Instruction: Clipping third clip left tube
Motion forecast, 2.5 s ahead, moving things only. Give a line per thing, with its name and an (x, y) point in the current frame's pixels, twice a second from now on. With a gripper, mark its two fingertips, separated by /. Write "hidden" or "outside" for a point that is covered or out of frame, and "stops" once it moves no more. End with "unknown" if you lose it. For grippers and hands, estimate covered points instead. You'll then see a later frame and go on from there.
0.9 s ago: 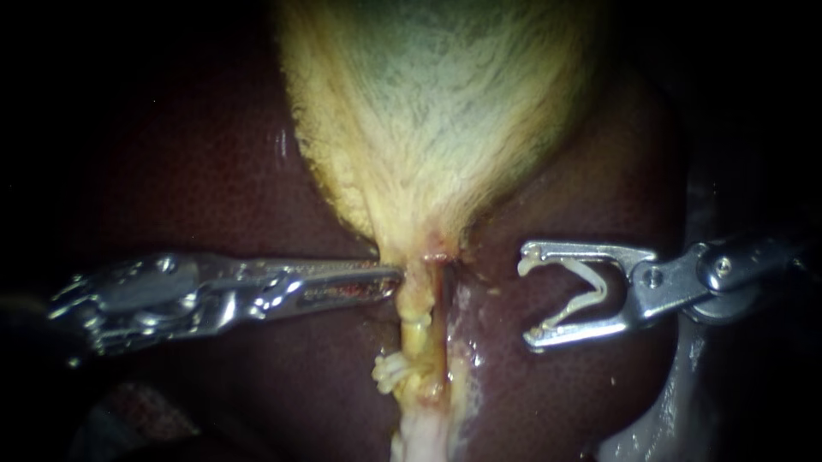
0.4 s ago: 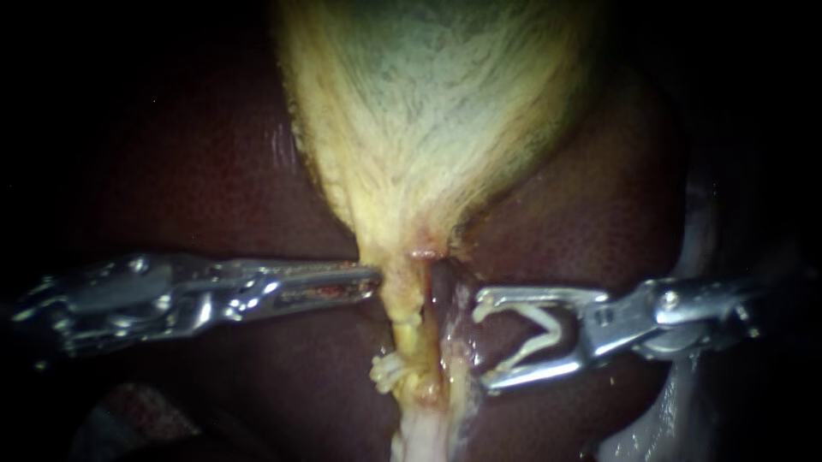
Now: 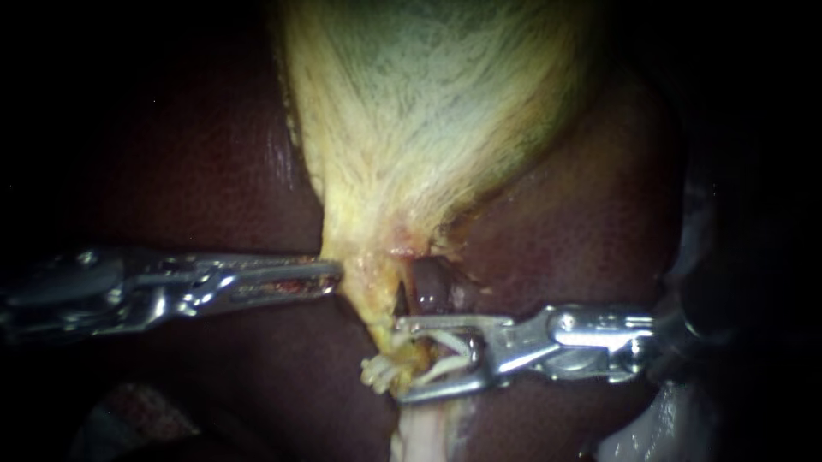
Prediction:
white surgical clip: (434, 352) (414, 355) (394, 359) (381, 350) (380, 332) (379, 329)
left gripper: (342, 267)/(337, 285) (345, 273)/(340, 291) (349, 279)/(343, 298) stops
right gripper: (396, 323)/(399, 399) (375, 325)/(379, 401) (354, 327)/(359, 402) (342, 319)/(345, 392) (341, 310)/(342, 360) (339, 317)/(342, 338)

